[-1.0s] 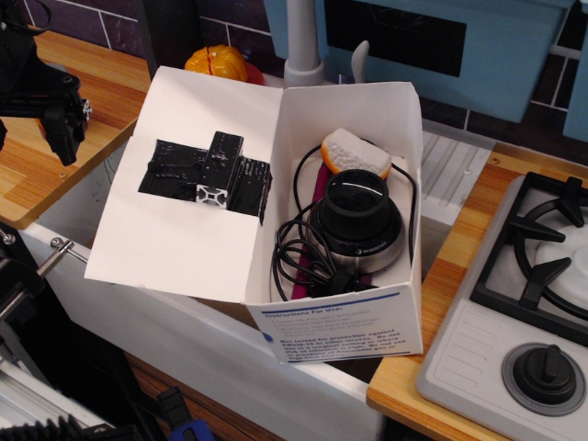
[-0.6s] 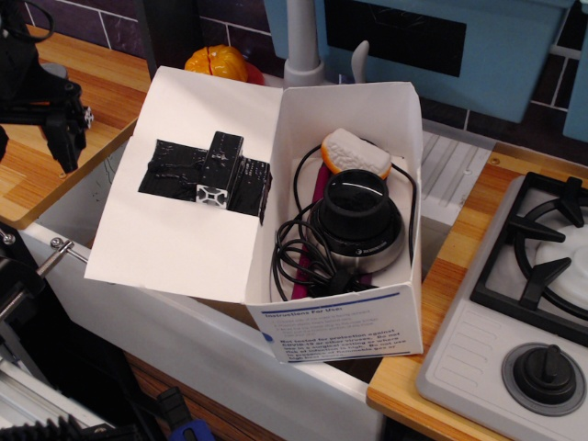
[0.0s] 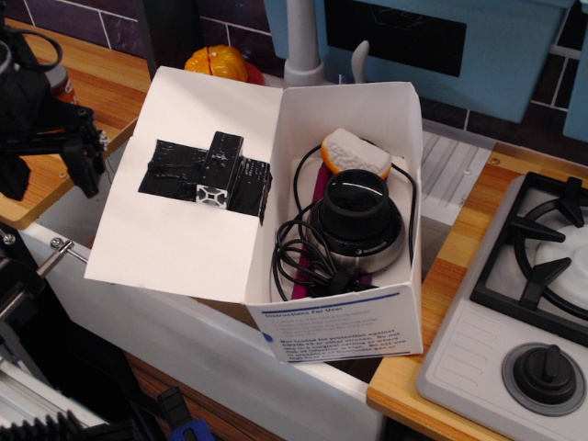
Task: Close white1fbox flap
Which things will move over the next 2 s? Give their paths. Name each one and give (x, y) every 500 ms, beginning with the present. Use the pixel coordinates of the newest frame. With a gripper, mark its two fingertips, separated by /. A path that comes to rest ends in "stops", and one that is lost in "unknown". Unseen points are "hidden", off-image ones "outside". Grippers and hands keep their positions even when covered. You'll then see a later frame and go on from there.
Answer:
white box flap with black tape: (188, 184) (191, 180) (198, 161) (250, 149) (281, 147)
black robot gripper: (92, 196)/(17, 199) (114, 190)/(46, 201) (128, 152)/(53, 156) (230, 120)/(147, 120) (280, 111)/(195, 118)

